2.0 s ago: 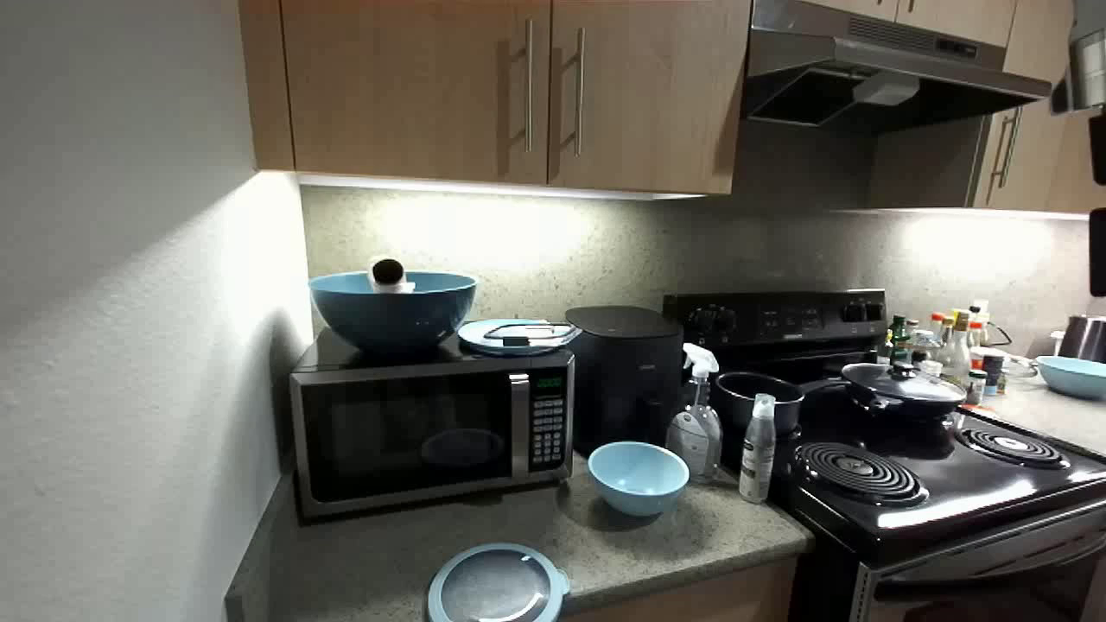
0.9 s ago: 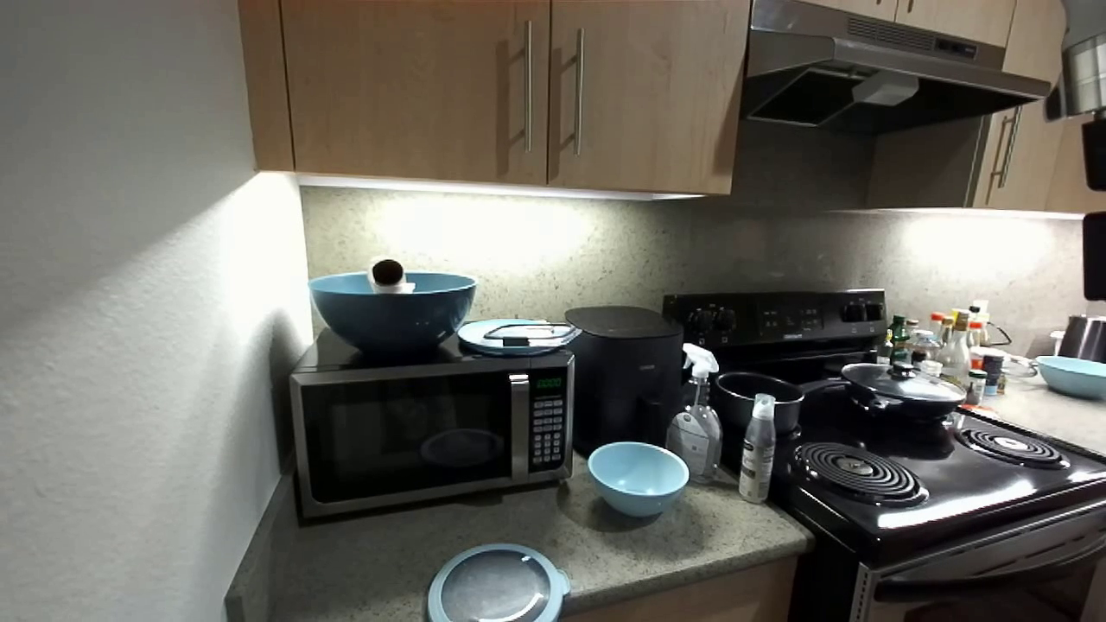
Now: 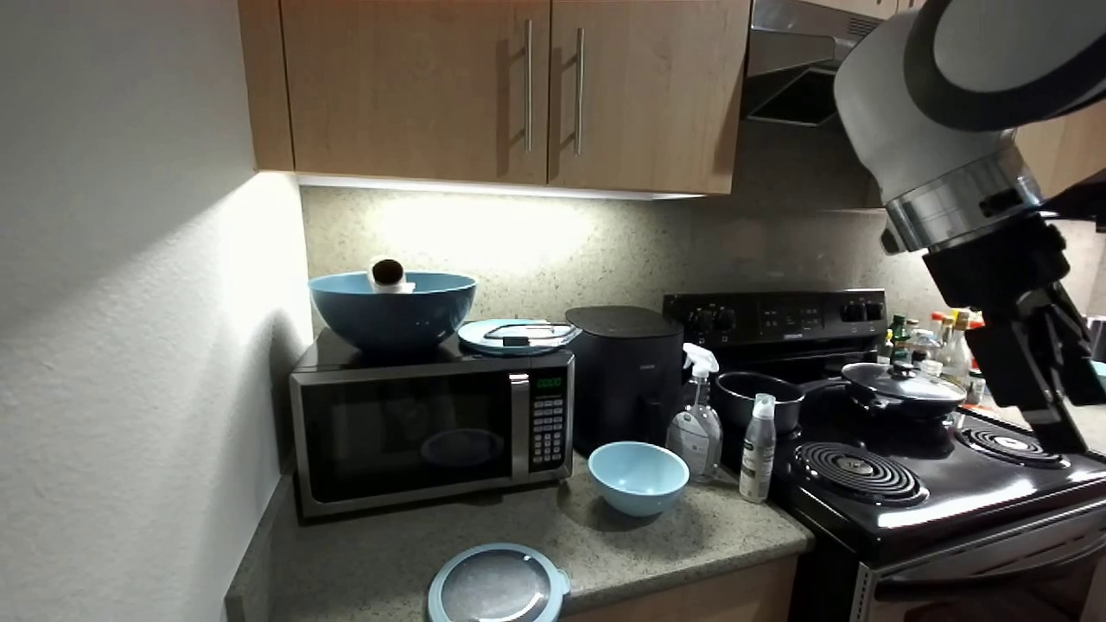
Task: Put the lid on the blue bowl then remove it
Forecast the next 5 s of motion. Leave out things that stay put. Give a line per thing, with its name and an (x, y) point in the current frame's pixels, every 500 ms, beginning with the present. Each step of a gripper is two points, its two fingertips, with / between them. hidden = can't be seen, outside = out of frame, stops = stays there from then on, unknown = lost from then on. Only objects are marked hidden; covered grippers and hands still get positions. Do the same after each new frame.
gripper: (1096, 404)/(1069, 450) (1078, 401)/(1051, 445) (905, 461)/(877, 491) (793, 484)/(759, 510) (774, 495)/(734, 513) (638, 566)/(579, 553) (610, 567)/(552, 550) (576, 608)/(530, 570) outside/(549, 619) outside outside

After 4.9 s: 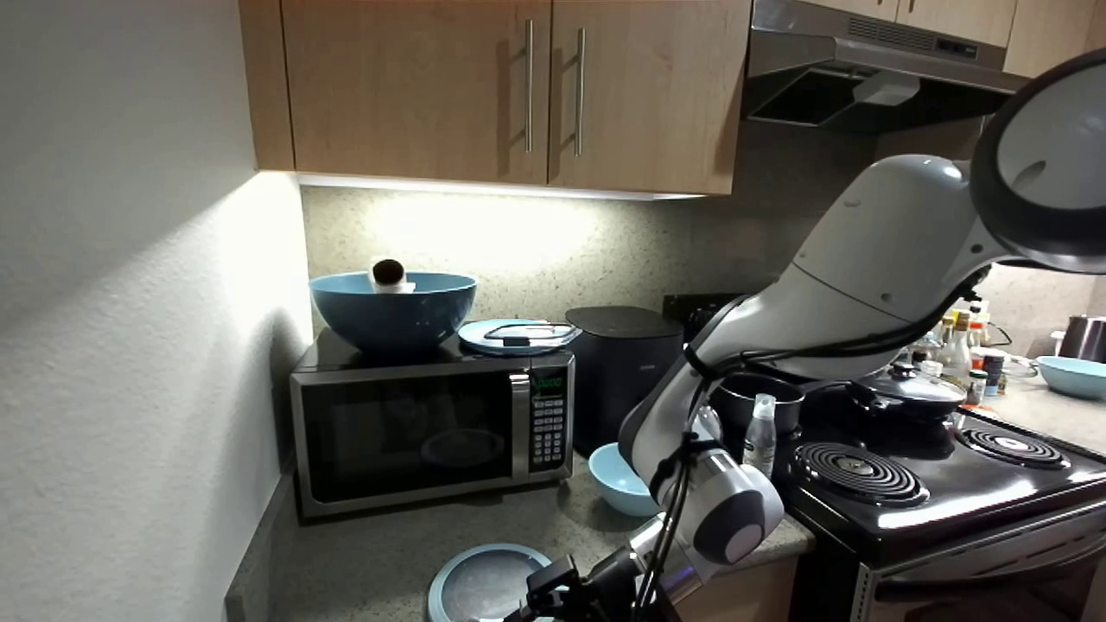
clear lid with light blue rim: (496, 593) (496, 593) (496, 593) (494, 592) (491, 591) (487, 590) (480, 589) (464, 591) (397, 587) (519, 546) (583, 517)
gripper: outside outside outside/(507, 604) outside/(508, 600) outside/(506, 591) outside/(500, 581) outside/(498, 599) (485, 608)/(482, 604) (414, 620)/(411, 618) (512, 591)/(509, 591) (636, 530)/(633, 529)

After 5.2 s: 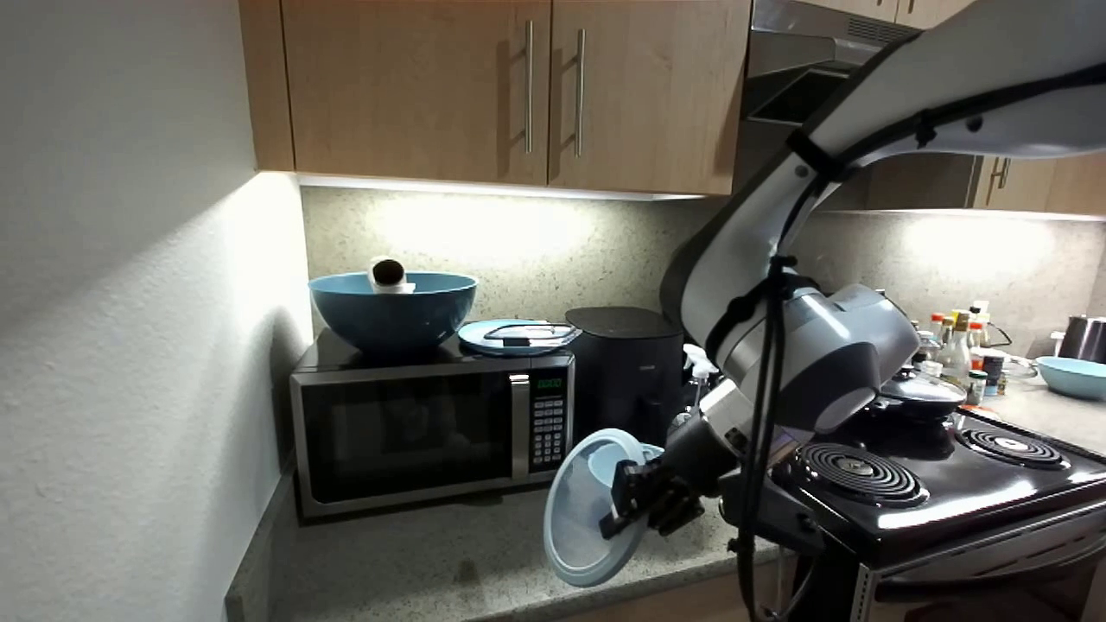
clear lid with light blue rim: (596, 508) (588, 451) (606, 433) (623, 434) (639, 428) (638, 427) (630, 443) (629, 439) (636, 437) (641, 457) (644, 463)
gripper: (608, 534)/(604, 533) (580, 481)/(577, 480) (608, 462)/(606, 461) (660, 455)/(657, 454) (647, 448)/(645, 447) (640, 444)/(638, 442) (632, 462)/(631, 459) (627, 448)/(626, 445) (634, 440)/(634, 437) (638, 468)/(637, 465) (641, 479)/(636, 465)

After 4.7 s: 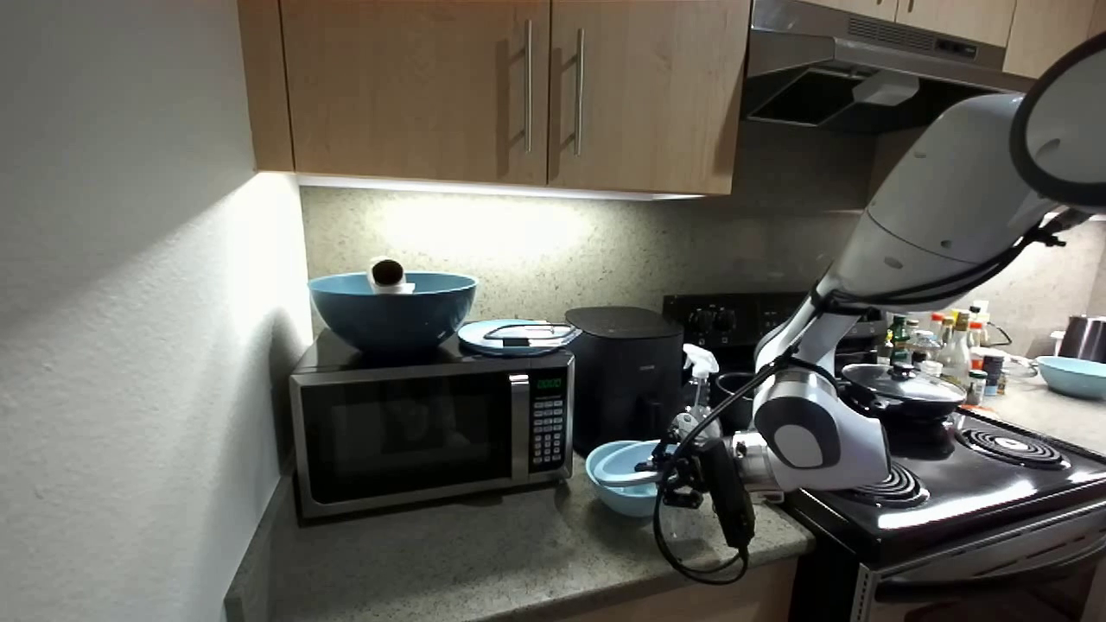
gripper: (638, 473)/(638, 470) (641, 481)/(636, 465) (641, 481)/(636, 465) (641, 481)/(636, 465) (641, 481)/(636, 465) (650, 493)/(641, 464) (664, 502)/(654, 455) (660, 501)/(648, 449) (643, 474)/(631, 423) (640, 471)/(628, 420) (664, 507)/(647, 455)

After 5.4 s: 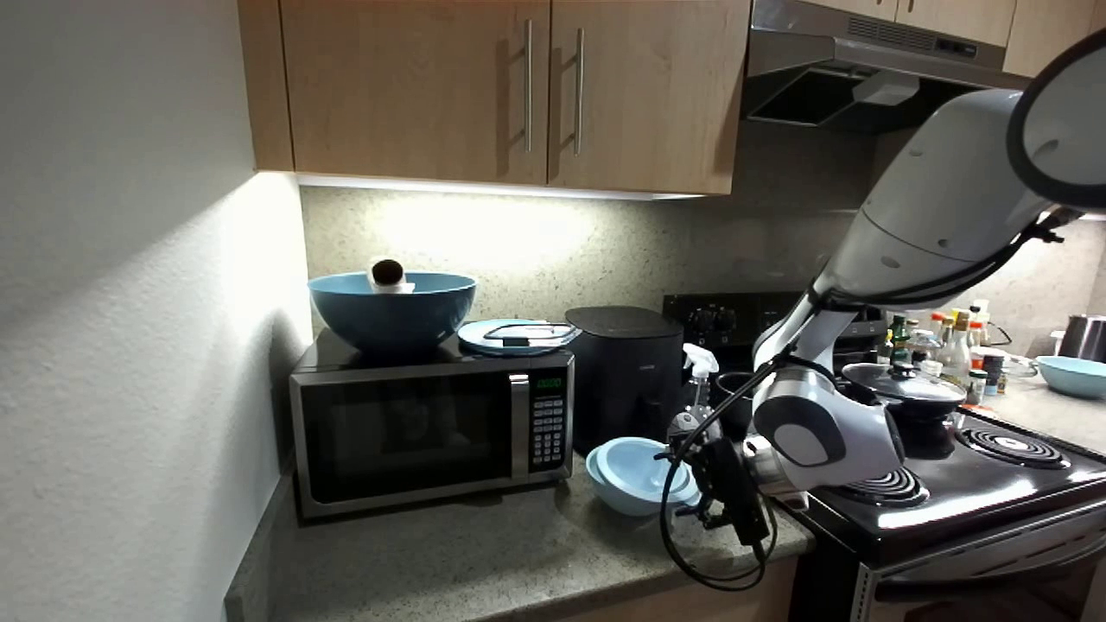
gripper: (677, 511)/(658, 461) (678, 512)/(659, 462) (716, 528)/(695, 477) stops

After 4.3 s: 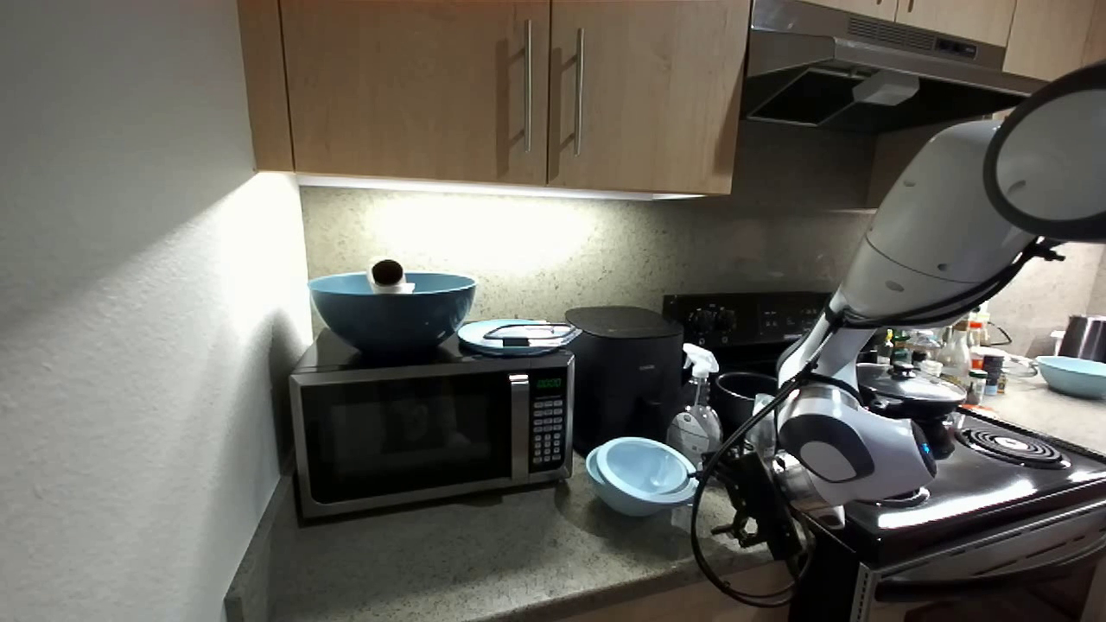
clear lid with light blue rim: (648, 470) (648, 470) (648, 470) (646, 467) (643, 464) (638, 461) (623, 461) (607, 461) (593, 456) (561, 469) (513, 525)
small light blue bowl: (634, 479) (634, 479) (634, 479) (632, 478) (631, 477) (627, 478) (616, 482) (606, 486) stops
gripper: (713, 530)/(692, 479) (713, 530)/(692, 479) (713, 530)/(692, 479) (691, 514)/(677, 463) (676, 493)/(670, 454) (667, 480)/(665, 467) (659, 470)/(658, 462) (625, 460)/(625, 452) (613, 456)/(614, 450) (588, 475)/(590, 468) (527, 548)/(528, 541)

